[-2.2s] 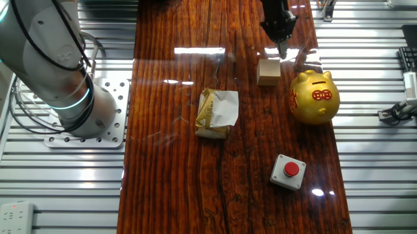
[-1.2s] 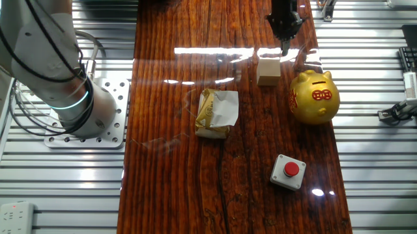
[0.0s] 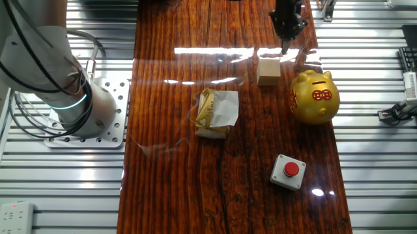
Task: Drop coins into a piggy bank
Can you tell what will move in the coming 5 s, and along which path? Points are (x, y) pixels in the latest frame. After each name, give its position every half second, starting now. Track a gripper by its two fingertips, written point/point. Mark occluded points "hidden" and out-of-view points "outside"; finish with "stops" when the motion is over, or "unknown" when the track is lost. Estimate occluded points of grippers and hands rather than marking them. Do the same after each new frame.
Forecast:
small metal coin: (284, 51) (284, 51) (284, 50) (284, 50) (284, 50) (284, 49) (285, 47) (288, 46) (300, 47) (316, 54) (322, 62)
gripper: (285, 48)/(285, 48) (285, 48)/(285, 48) (285, 48)/(285, 48) (284, 48)/(285, 48) (284, 47)/(285, 48) (285, 49)/(285, 49) (285, 47)/(285, 48) (286, 47)/(286, 47) (300, 44)/(300, 44) (319, 55)/(319, 55) (323, 59)/(324, 59)

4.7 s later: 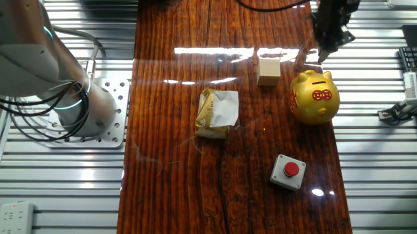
small metal coin: (321, 59) (322, 64) (323, 67) (323, 69) (324, 73) (324, 73) (322, 76) (322, 77) stops
gripper: (322, 56)/(322, 57) (323, 61)/(323, 61) (324, 64)/(324, 65) (324, 65)/(324, 66) (325, 71)/(325, 71) (325, 71)/(325, 71) (322, 74)/(322, 74) (322, 75)/(323, 75) stops

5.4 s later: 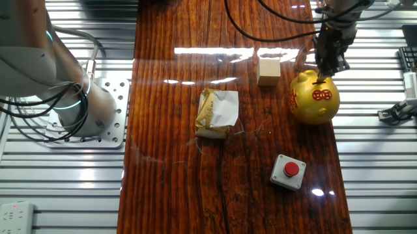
gripper: (321, 77)/(321, 77) (321, 78)/(321, 78) (320, 80)/(320, 80) (318, 81)/(319, 81) (319, 81)/(319, 82) (318, 80)/(320, 83) (318, 79)/(321, 84) (317, 65)/(321, 71) (293, 45)/(295, 51) (252, 49)/(254, 56) (230, 51)/(232, 58)

